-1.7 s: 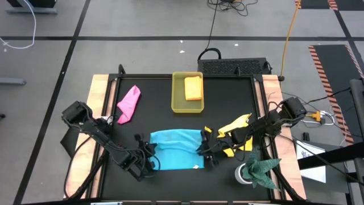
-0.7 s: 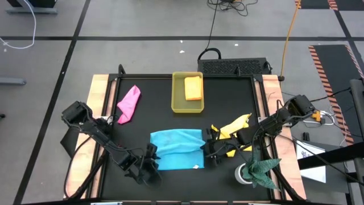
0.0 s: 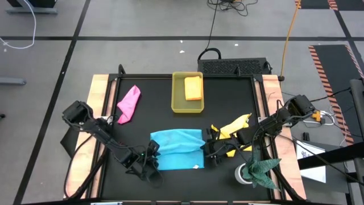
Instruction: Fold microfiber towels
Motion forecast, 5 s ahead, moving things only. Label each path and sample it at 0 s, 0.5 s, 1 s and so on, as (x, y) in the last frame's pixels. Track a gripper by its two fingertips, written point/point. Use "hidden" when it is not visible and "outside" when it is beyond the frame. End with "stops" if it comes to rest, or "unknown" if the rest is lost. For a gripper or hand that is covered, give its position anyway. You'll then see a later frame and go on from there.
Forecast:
blue microfiber towel: (177, 149) (176, 145) (174, 140) (174, 142) (174, 148) (175, 148) (175, 144) (175, 146) (174, 148) stops
left gripper: (159, 153)/(161, 154) (154, 137)/(155, 138) (150, 120)/(150, 122) (149, 123)/(149, 124) (153, 150)/(153, 151) (153, 137)/(153, 138) (154, 129)/(153, 131) (153, 147)/(153, 149) (152, 158)/(152, 160) (151, 164)/(151, 166) (151, 163)/(150, 168)
right gripper: (200, 147)/(200, 149) (199, 131)/(199, 133) (198, 116)/(198, 118) (197, 120)/(197, 121) (199, 140)/(199, 141) (197, 129)/(197, 131) (196, 123)/(196, 125) (199, 139)/(199, 141) (199, 149)/(199, 151) (198, 155)/(199, 157) (198, 158)/(199, 159)

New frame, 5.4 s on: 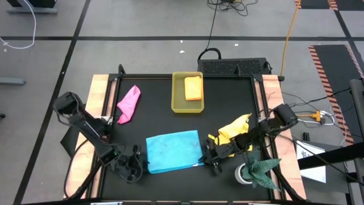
left gripper: (150, 162)/(150, 170) (156, 157)/(156, 164) (159, 162)/(158, 169) (159, 156)/(158, 161) (159, 149)/(159, 152) (157, 145)/(158, 148) (157, 146)/(158, 151) (158, 149)/(160, 156) (160, 151)/(162, 158) (163, 150)/(165, 156) (174, 157)/(175, 164)
right gripper: (198, 159)/(199, 161) (202, 156)/(201, 166) (202, 147)/(200, 165) (199, 143)/(198, 154) (196, 138)/(196, 144) (195, 134)/(195, 136) (194, 136)/(194, 138) (196, 143)/(196, 145) (197, 144)/(197, 146) (199, 138)/(197, 143) (198, 143)/(198, 148)

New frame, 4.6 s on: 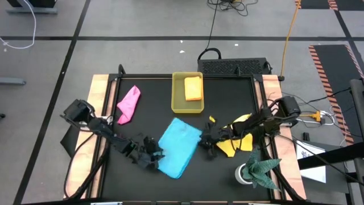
left gripper: (163, 150)/(166, 156) (177, 159)/(177, 167) (187, 163)/(187, 171) (180, 154)/(181, 161) (173, 146)/(175, 153) stops
right gripper: (200, 136)/(198, 143) (198, 145)/(198, 149) (196, 143)/(196, 147) (192, 134)/(191, 139) (189, 122)/(188, 129) (188, 119)/(186, 124) (187, 120)/(186, 124) (187, 120)/(185, 125) (187, 120)/(185, 125) (190, 118)/(189, 122) (193, 118)/(193, 121)

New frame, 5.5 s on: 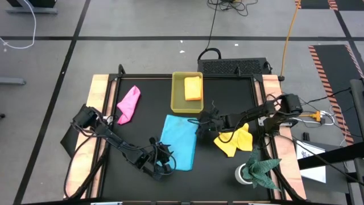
blue microfiber towel: (177, 142) (178, 143) (179, 144) (181, 147) (181, 151) (180, 151) (179, 149) (180, 147) (180, 145) stops
left gripper: (171, 145)/(174, 151) (169, 148)/(172, 155) (167, 151)/(170, 158) (170, 153)/(172, 160) (170, 142)/(173, 149) (168, 133)/(171, 142) (169, 139)/(171, 147) (169, 149)/(170, 156) (169, 158)/(170, 166) (167, 161)/(165, 168) (169, 165)/(165, 172)
right gripper: (197, 119)/(197, 121) (193, 125)/(195, 128) (188, 132)/(193, 135) (187, 135)/(190, 139) (189, 142)/(189, 147) (188, 142)/(189, 147) (189, 142)/(189, 146) (190, 146)/(192, 150) (191, 150)/(194, 153) (193, 156)/(195, 159) (195, 162)/(198, 166)

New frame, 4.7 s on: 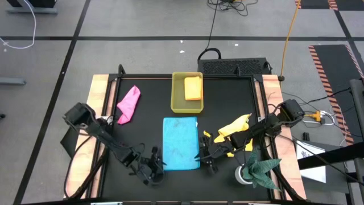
blue microfiber towel: (181, 143) (181, 143) (181, 143) (180, 142) (180, 140) (180, 140) (181, 147) (182, 154) (181, 157) (179, 148) (179, 148)
left gripper: (167, 165)/(164, 171) (169, 165)/(166, 172) (172, 166)/(169, 170) (172, 164)/(170, 168) (172, 162)/(171, 165) (172, 163)/(171, 164) (170, 170)/(169, 172) (168, 177)/(167, 179) (167, 179)/(166, 181) (171, 174)/(171, 179) (172, 159)/(175, 171)
right gripper: (194, 158)/(196, 161) (195, 165)/(200, 169) (197, 164)/(198, 167) (197, 159)/(198, 162) (196, 154)/(197, 156) (197, 152)/(197, 153) (200, 158)/(201, 160) (204, 165)/(204, 167) (201, 166)/(201, 167) (191, 142)/(192, 143) (193, 142)/(193, 144)

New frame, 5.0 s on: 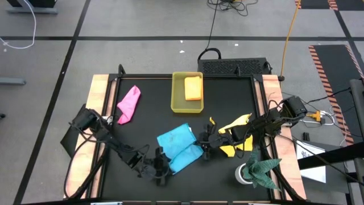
left gripper: (172, 159)/(175, 171) (173, 161)/(175, 169) (169, 166)/(171, 169) (161, 163)/(165, 168) (158, 149)/(160, 152) (158, 143)/(159, 145) (159, 143)/(160, 144) (160, 142)/(160, 144) (160, 142)/(160, 144) (159, 138)/(161, 147) (163, 140)/(164, 153)
right gripper: (193, 142)/(193, 144) (194, 143)/(194, 145) (197, 153)/(197, 155) (198, 158)/(198, 160) (190, 141)/(191, 143) (189, 137)/(189, 139) (190, 138)/(190, 140) (189, 136)/(189, 138) (189, 134)/(188, 137) (191, 136)/(190, 142) (191, 152)/(189, 157)

